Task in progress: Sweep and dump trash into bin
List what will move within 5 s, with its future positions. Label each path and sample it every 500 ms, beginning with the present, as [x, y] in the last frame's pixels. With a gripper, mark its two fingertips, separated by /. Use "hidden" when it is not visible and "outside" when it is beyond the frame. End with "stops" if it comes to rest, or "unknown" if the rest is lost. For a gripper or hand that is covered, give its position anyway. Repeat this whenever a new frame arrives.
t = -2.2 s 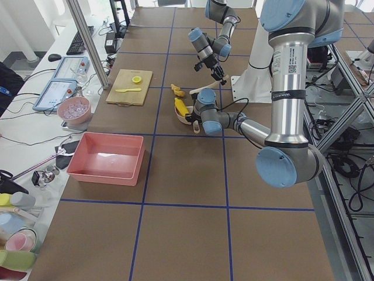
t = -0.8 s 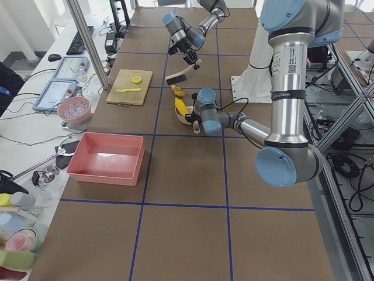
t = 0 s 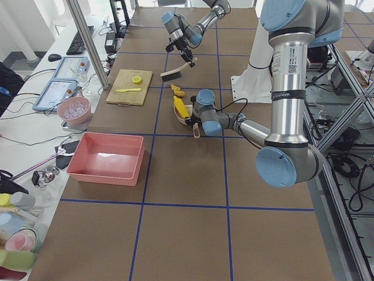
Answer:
beige hand brush with black bristles: [175, 73] [171, 70] [167, 68] [176, 68] [177, 71] [174, 74] [178, 79] [182, 83] [185, 86] [183, 85] [181, 84]
beige dustpan: [191, 117] [189, 117] [187, 117] [186, 115] [185, 114] stops
yellow corn cob: [181, 108] [179, 109] [177, 111] [176, 110] [175, 109] stops
tan ginger root: [178, 91] [178, 91] [178, 91] [178, 91] [178, 91] [178, 91] [180, 93] [182, 96] stops
robot's left gripper: [192, 127]/[197, 127] [192, 126]/[197, 126] [192, 126]/[197, 125] [191, 124]/[196, 123] [191, 121]/[196, 120] stops
robot's right gripper: [194, 66]/[195, 65] [193, 64]/[193, 64] [188, 65]/[187, 64] [199, 62]/[197, 60] [197, 66]/[196, 64] [193, 69]/[191, 67] [200, 74]/[198, 72] [203, 77]/[201, 74] [207, 79]/[205, 77] [201, 72]/[200, 70] [202, 79]/[201, 77]

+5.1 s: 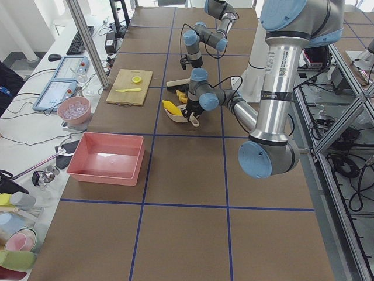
beige hand brush with black bristles: [181, 84] [188, 88] [191, 90] [192, 93] [192, 94] [189, 93] [186, 92] [191, 96] [190, 93] [183, 86] [177, 77]
beige dustpan: [183, 113] [183, 113] [183, 113] [183, 113] [183, 113] [183, 113] [183, 113] [183, 113] [183, 112] [182, 109] [181, 106]
yellow corn cob: [172, 108] [172, 108] [172, 108] [172, 108] [172, 108] [172, 108] [172, 108] [172, 108] [172, 106] [172, 103] [170, 99]
tan ginger root: [182, 97] [183, 100] [183, 103] [182, 105] [182, 105] [182, 104] [182, 104] [181, 106] [180, 106] [180, 103] [179, 100]
robot's left gripper: [188, 120]/[193, 119] [188, 120]/[193, 119] [188, 120]/[193, 119] [188, 120]/[193, 119] [188, 120]/[193, 119] [188, 120]/[193, 119] [188, 120]/[193, 119] [188, 120]/[193, 119] [188, 119]/[193, 118] [187, 117]/[192, 116] [187, 113]/[192, 112]
robot's right gripper: [202, 80]/[201, 78] [208, 85]/[208, 83] [213, 88]/[213, 85] [216, 91]/[215, 88] [210, 89]/[210, 87] [203, 85]/[202, 83] [206, 87]/[206, 85] [214, 92]/[213, 90] [213, 91]/[212, 89] [204, 83]/[203, 81] [198, 68]/[197, 65]

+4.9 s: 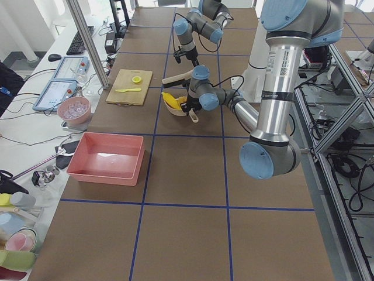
beige hand brush with black bristles: [178, 80] [173, 63] [170, 47] [176, 39] [182, 32] [186, 28] [189, 26] [191, 28] [192, 29] stops
beige dustpan: [182, 107] [174, 97] [167, 88] [155, 92] [144, 95] [138, 102] [136, 111] [133, 121] [132, 124] [131, 122] [129, 120]
yellow corn cob: [171, 101] [164, 90] [157, 80] [146, 91] [134, 102] [129, 112] [127, 123] [129, 135] [131, 141] stops
tan ginger root: [180, 101] [173, 92] [166, 84] [156, 90] [145, 95] [140, 102] [137, 110] [134, 121] [131, 129] [128, 134] [128, 134]
brown potato: hidden hidden [173, 85] [162, 86] [151, 87] [144, 92] [139, 99] [131, 112] [118, 133] [102, 159] [101, 166]
robot's left gripper: [187, 113]/[192, 113] [180, 105]/[185, 105] [168, 99]/[174, 98] [156, 98]/[160, 96] [156, 107]/[159, 103] [157, 110]/[160, 106] [156, 120]/[158, 114] [156, 126]/[156, 120] [155, 122]/[154, 116] [154, 118]/[152, 112] [153, 114]/[150, 108]
robot's right gripper: [199, 70]/[198, 68] [193, 55]/[192, 53] [188, 42]/[188, 40] [192, 32]/[192, 30] [198, 28]/[199, 26] [204, 27]/[204, 26] [206, 26]/[207, 25] [208, 27]/[208, 26] [209, 29]/[209, 27] stops

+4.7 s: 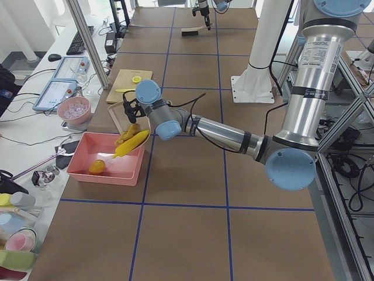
beige dustpan: [131, 122] [128, 120] [126, 119] [123, 119] [122, 111] [120, 103] [119, 94] [132, 91] [146, 87] [157, 88] [170, 92]
yellow corn cob: [132, 143] [134, 141] [132, 149] [129, 163] stops
tan ginger root: [127, 135] [128, 133] [123, 146] [115, 168] stops
brown potato: [97, 167] [103, 166] stops
robot's left gripper: [154, 117]/[152, 111] [152, 111]/[149, 105] [148, 105]/[144, 99] [145, 103]/[140, 98] [145, 103]/[141, 97] [144, 105]/[144, 99] [139, 108]/[143, 103] [137, 111]/[143, 109] [143, 103]/[150, 103] [168, 99]/[173, 99] [176, 103]/[182, 104]
robot's right gripper: [210, 29]/[210, 28] [209, 30]/[209, 27] [208, 30]/[209, 26] [203, 23]/[203, 19] [197, 15]/[197, 10] [190, 11]/[192, 5] [188, 8]/[191, 3] [187, 7]/[190, 2] stops

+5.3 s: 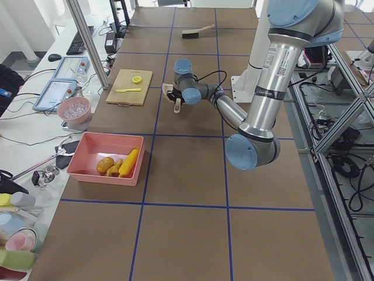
beige dustpan: [179, 94] [183, 99] [185, 100] stops
robot's left gripper: [175, 104]/[180, 105] [179, 107]/[184, 108] [183, 108]/[188, 109] [183, 107]/[188, 107] [182, 105]/[187, 106] [180, 104]/[185, 105] [181, 104]/[186, 105] [182, 105]/[187, 106] [181, 105]/[188, 106] [177, 101]/[189, 103] [167, 100]/[182, 103]

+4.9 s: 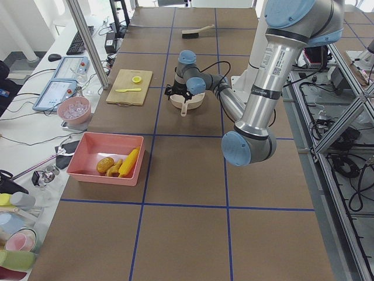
robot's left gripper: [169, 99]/[184, 102] [150, 104]/[166, 106] [136, 112]/[152, 109] [131, 155]/[146, 144] [168, 197]/[174, 176] [178, 209]/[181, 186] [169, 202]/[174, 180] [168, 198]/[173, 177] stops

